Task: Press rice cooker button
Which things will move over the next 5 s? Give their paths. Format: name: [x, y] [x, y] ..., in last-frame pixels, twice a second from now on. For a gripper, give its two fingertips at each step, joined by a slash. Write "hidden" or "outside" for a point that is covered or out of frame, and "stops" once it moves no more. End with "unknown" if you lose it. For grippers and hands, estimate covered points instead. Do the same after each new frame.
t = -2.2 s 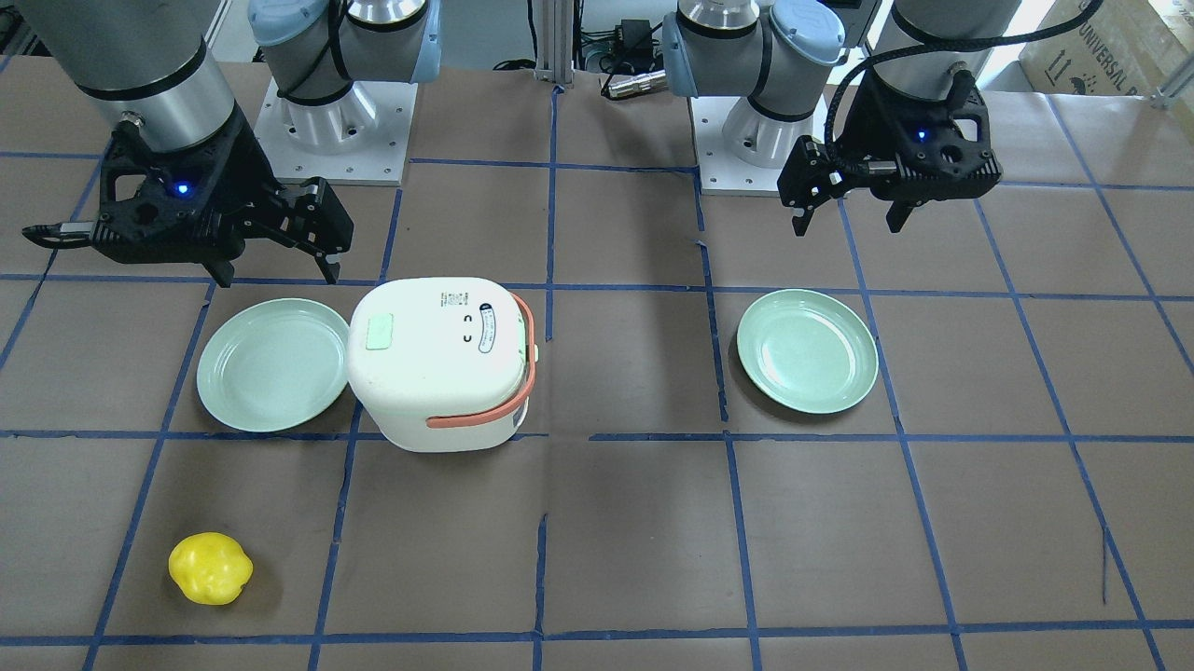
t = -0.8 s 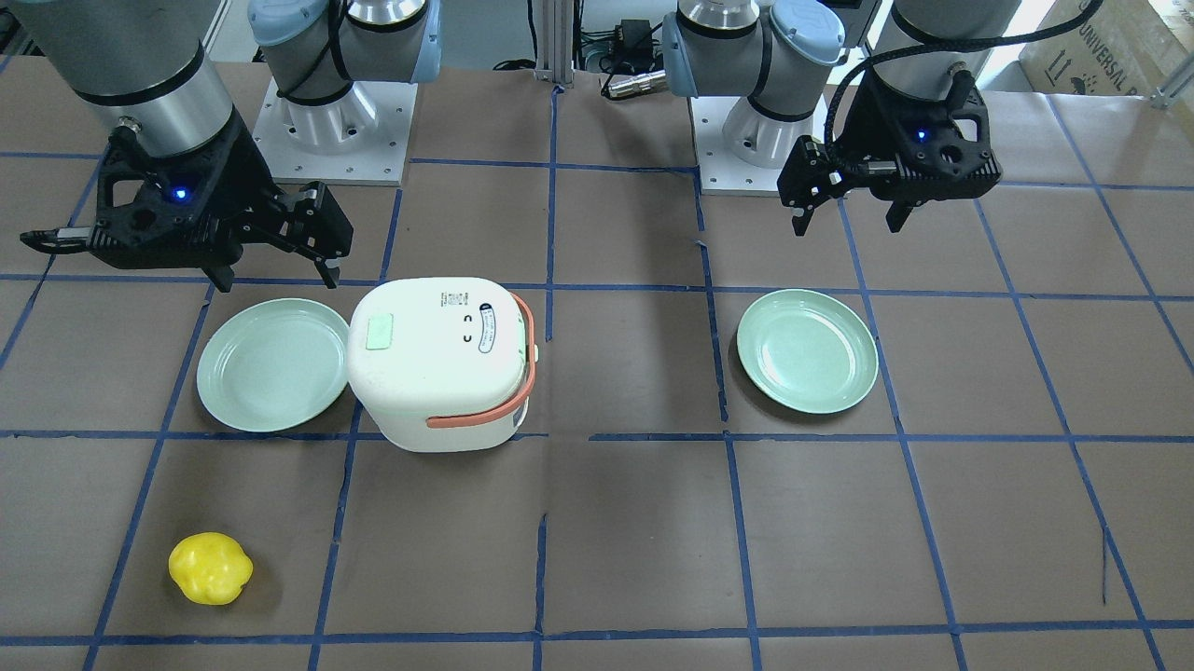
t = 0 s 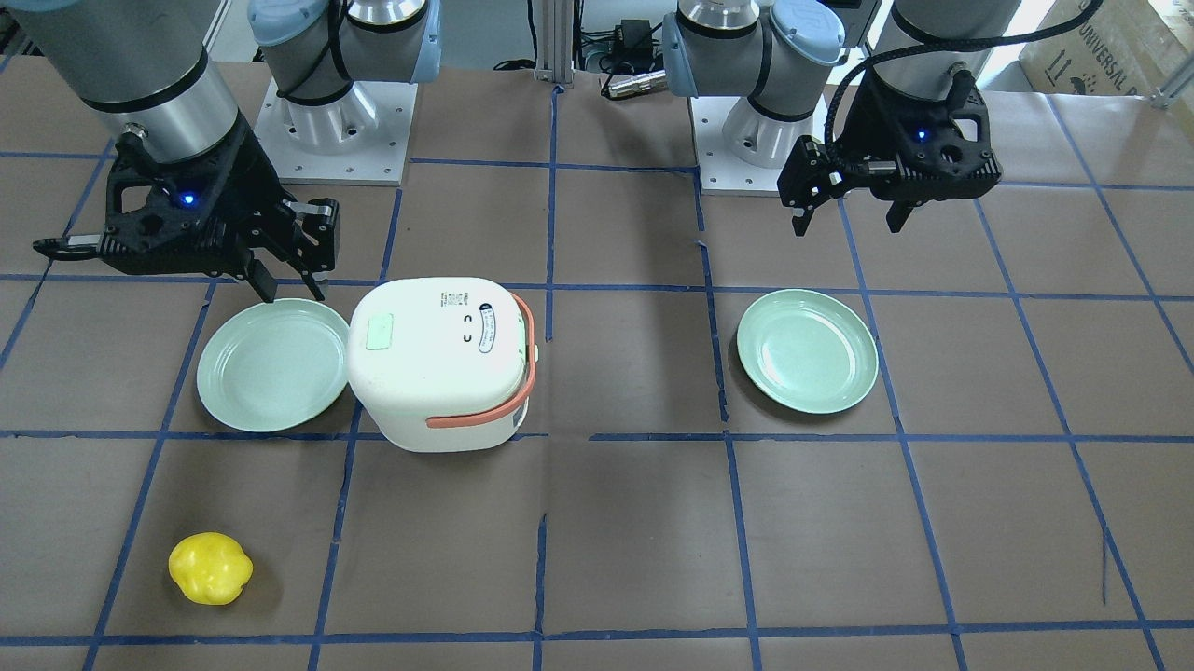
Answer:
robot's right gripper: [330, 290]/[264, 295] [336, 304]/[336, 304] [354, 311]/[354, 311] [369, 319]/[368, 320] [372, 327]/[371, 327] [373, 335]/[373, 335] [375, 340]/[375, 340] [376, 345]/[376, 345] [370, 339]/[369, 340] [357, 293]/[328, 297] [318, 283]/[214, 292]

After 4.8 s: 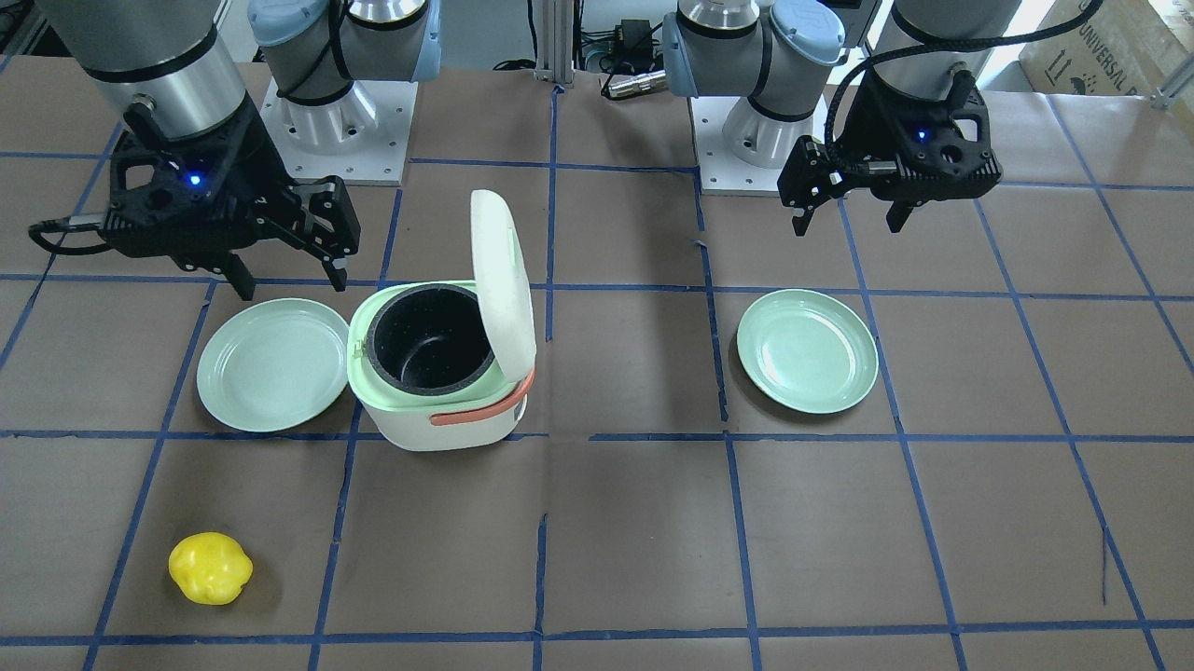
robot's right gripper: [341, 286]/[262, 295] [299, 286]/[191, 292] [308, 277]/[205, 283] [316, 261]/[217, 268] [316, 247]/[216, 253] [316, 270]/[215, 277] [318, 301]/[219, 307] [324, 287]/[227, 294] [329, 236]/[232, 243] [319, 234]/[219, 241] [300, 270]/[194, 276]

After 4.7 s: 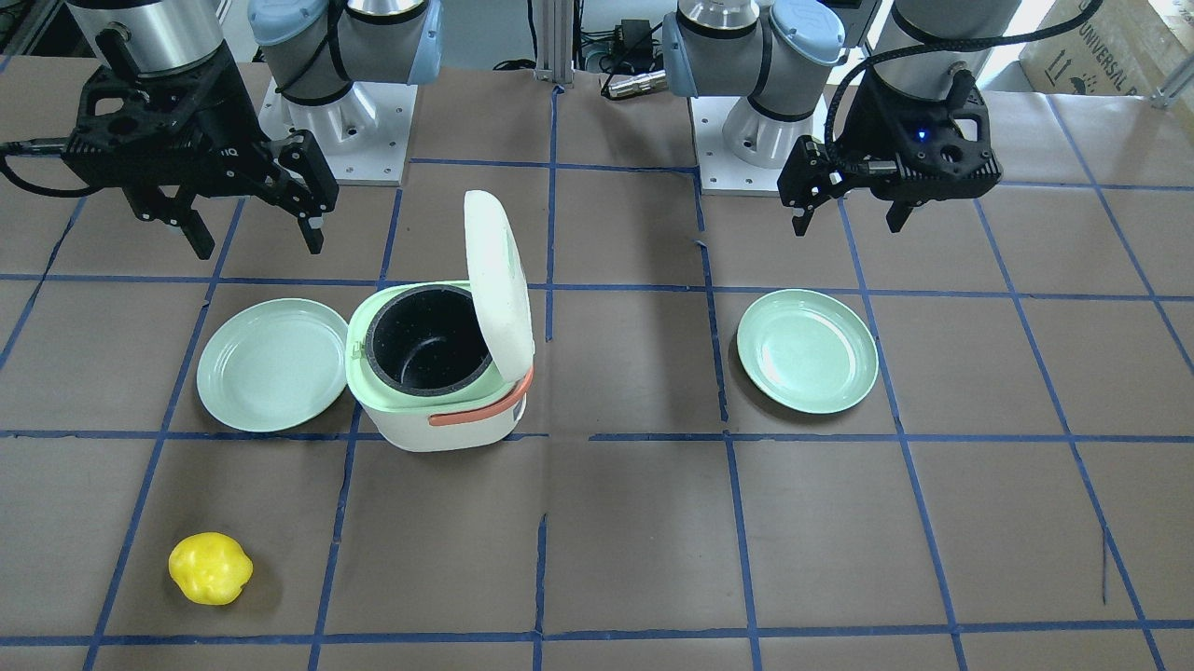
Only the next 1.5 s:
robot's right gripper: [314, 249]/[212, 256] [291, 276]/[183, 281] [303, 276]/[200, 281] [304, 274]/[203, 279]

